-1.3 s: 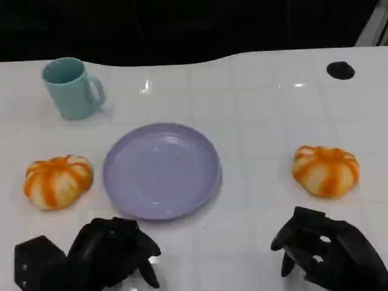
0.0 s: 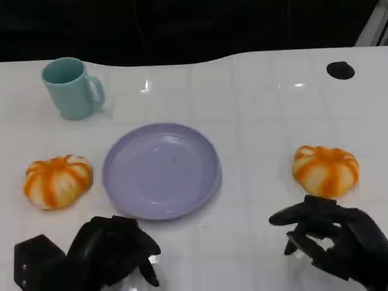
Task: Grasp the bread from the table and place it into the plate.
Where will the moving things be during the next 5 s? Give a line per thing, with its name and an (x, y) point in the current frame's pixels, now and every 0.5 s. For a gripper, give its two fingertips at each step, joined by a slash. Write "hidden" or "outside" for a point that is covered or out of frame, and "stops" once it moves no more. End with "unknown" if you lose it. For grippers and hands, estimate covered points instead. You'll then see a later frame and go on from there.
orange striped bread roll: (326, 172) (326, 172) (326, 172) (325, 171) (325, 169) (325, 169) (313, 164) (269, 152) (215, 146) (185, 153) (174, 163)
left gripper: (158, 286)/(159, 252) (158, 285)/(160, 251) (159, 284)/(160, 251) (159, 284)/(160, 251) (158, 285)/(160, 252) (159, 286)/(160, 253) (159, 286)/(160, 253) (159, 287)/(161, 254) (163, 287)/(165, 254) (166, 288)/(167, 255) (166, 288)/(168, 255)
right gripper: (287, 234)/(270, 221) (300, 224)/(281, 192) (313, 213)/(292, 164) (321, 204)/(300, 148) (321, 198)/(304, 150) (321, 196)/(308, 157) (309, 192)/(298, 156) (268, 182)/(255, 146) (217, 177)/(200, 140) (188, 181)/(170, 146) (179, 188)/(157, 147)

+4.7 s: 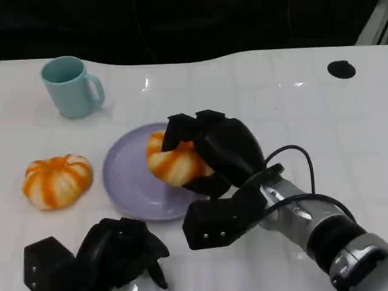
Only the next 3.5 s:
orange striped bread roll: (179, 158) (170, 167) (169, 173) (169, 179) stops
right gripper: (181, 185)/(163, 150) (177, 190)/(153, 145) (192, 200)/(172, 147) (207, 210)/(192, 150) (241, 216)/(225, 196) (267, 236)/(258, 231) (277, 255)/(270, 251) (274, 253)/(267, 249)

